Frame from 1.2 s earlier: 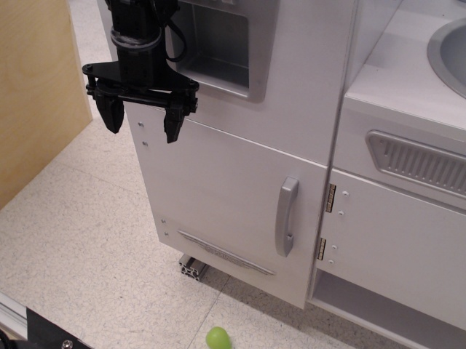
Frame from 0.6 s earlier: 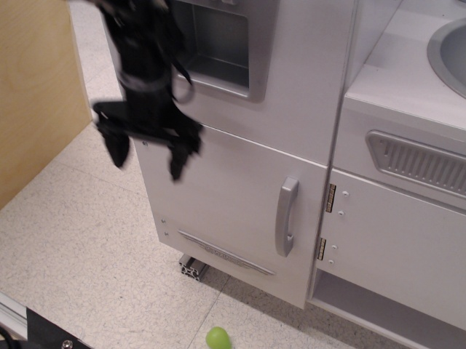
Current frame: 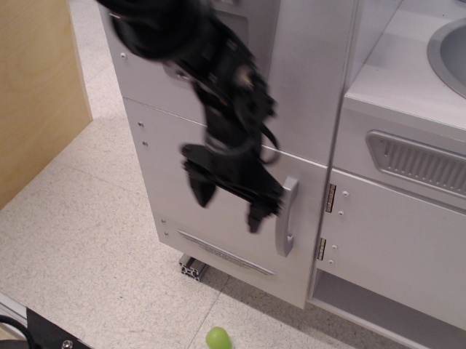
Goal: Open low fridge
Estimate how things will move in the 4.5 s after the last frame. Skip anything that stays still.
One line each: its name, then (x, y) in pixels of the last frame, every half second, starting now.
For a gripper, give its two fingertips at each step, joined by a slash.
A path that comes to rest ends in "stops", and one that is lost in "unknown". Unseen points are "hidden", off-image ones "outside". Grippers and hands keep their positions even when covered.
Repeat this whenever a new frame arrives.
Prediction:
white lower fridge door: (228, 205) (227, 206) (224, 210) (221, 214) (210, 224) (208, 225) (208, 225) (202, 228) (158, 246) (103, 253)
black robot gripper: (203, 207)/(253, 233) (245, 210)/(291, 232) (247, 218)/(279, 234) (249, 227)/(267, 237) (200, 225)/(228, 240) (201, 185)/(246, 206) (238, 177)/(288, 198) (242, 210)/(288, 236) (180, 234)/(221, 265) (106, 233)/(145, 265)

